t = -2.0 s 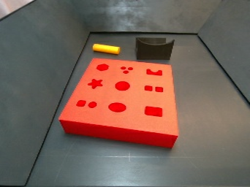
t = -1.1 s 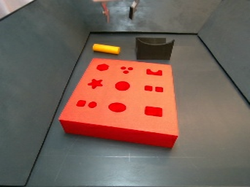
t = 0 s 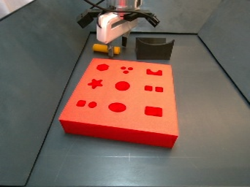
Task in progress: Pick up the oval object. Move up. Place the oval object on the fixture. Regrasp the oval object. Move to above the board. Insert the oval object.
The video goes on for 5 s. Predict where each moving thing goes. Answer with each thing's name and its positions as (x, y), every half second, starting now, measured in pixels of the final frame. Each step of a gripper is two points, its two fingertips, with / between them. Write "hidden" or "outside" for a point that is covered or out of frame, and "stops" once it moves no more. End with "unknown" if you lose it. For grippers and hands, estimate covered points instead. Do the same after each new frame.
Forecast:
gripper: (124, 47)/(113, 55) (118, 50)/(107, 59) (116, 53)/(104, 63) (123, 53)/(108, 62) (115, 49)/(96, 56) (120, 49)/(98, 54) (120, 51)/(99, 54) (114, 55)/(104, 56) (114, 54)/(104, 56) (115, 53)/(106, 55) (117, 51)/(108, 53)

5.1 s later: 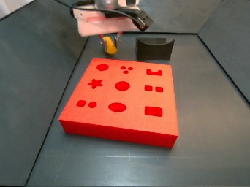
yellow oval peg: (110, 45) (109, 34) (109, 21) (108, 3) (115, 3) (127, 5) (136, 5) (146, 3) (151, 4) (152, 10) (154, 16)
gripper: (117, 49)/(107, 51) (116, 38)/(106, 39) (117, 24)/(106, 26) (116, 8)/(104, 9) (123, 7)/(111, 8) (134, 10)/(122, 10) (143, 11)/(131, 11) (154, 5)/(142, 6) (162, 5)/(150, 6) (166, 5)/(153, 5) (164, 16)/(152, 16)

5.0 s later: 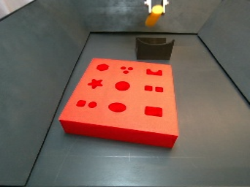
yellow oval peg: (154, 16) (153, 26) (153, 36) (153, 45) stops
gripper: (164, 16)/(152, 16) (162, 36)/(151, 35) (162, 42)/(152, 41) (170, 35)/(146, 35) (175, 17)/(149, 17) (180, 2)/outside (180, 2)/outside (178, 2)/outside (177, 1)/outside outside outside

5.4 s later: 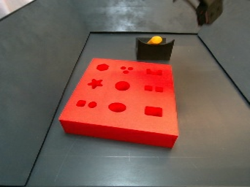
yellow oval peg: (153, 45) (153, 44) (153, 44) (154, 44) (162, 21) (165, 5) hidden hidden hidden hidden (108, 0)
gripper: (172, 3)/(145, 1) (167, 23)/(143, 22) (165, 39)/(142, 39) (161, 39)/(151, 39) (169, 21)/(158, 21) outside outside outside outside outside outside

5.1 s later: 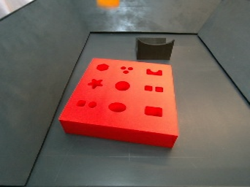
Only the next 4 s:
yellow oval peg: (108, 0) (107, 18) (116, 46) (119, 60) (118, 71) (118, 81) (118, 83) (116, 87) (116, 95)
gripper: outside outside (130, 40)/(106, 40) (134, 62)/(112, 62) (132, 75)/(111, 75) (131, 76)/(111, 76) (131, 78)/(110, 78) (128, 83)/(108, 82) (127, 91)/(108, 91)

